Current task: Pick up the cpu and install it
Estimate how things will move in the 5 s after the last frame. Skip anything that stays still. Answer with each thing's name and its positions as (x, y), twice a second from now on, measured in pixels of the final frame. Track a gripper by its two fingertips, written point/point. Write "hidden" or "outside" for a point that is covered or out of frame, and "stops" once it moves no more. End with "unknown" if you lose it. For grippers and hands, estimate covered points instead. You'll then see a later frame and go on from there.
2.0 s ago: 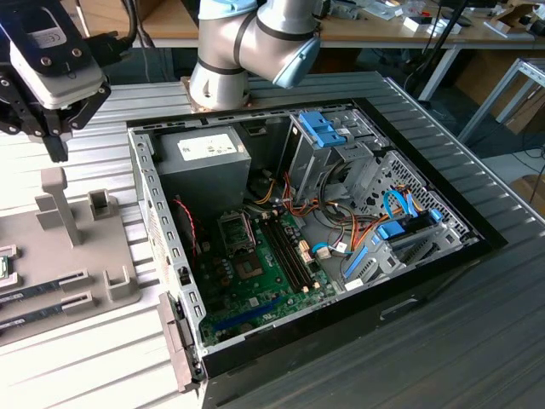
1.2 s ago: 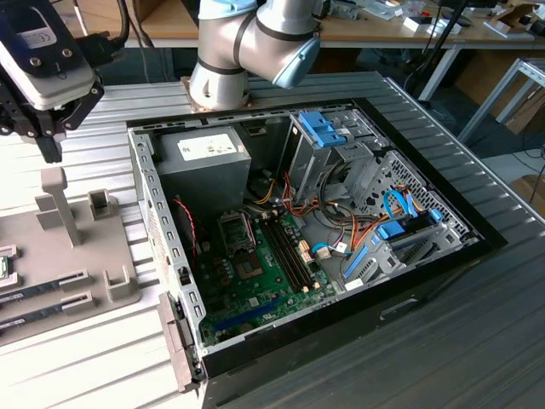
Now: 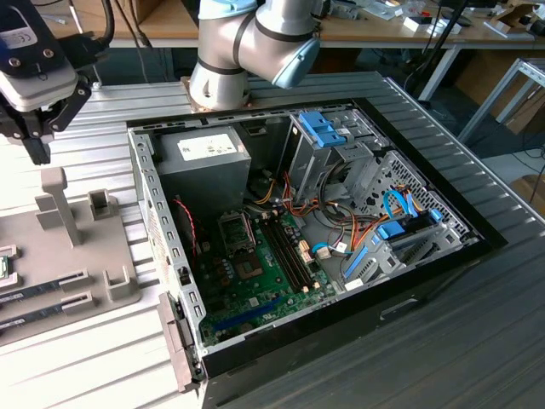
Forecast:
gripper: (41, 156)/(40, 156) (36, 156)/(36, 156) (32, 157)/(31, 157) (28, 158)/(27, 158) (25, 158)/(24, 158) (20, 158)/(20, 159) (15, 159)/(14, 159) (9, 160)/(8, 160) (4, 161)/(3, 161) outside outside

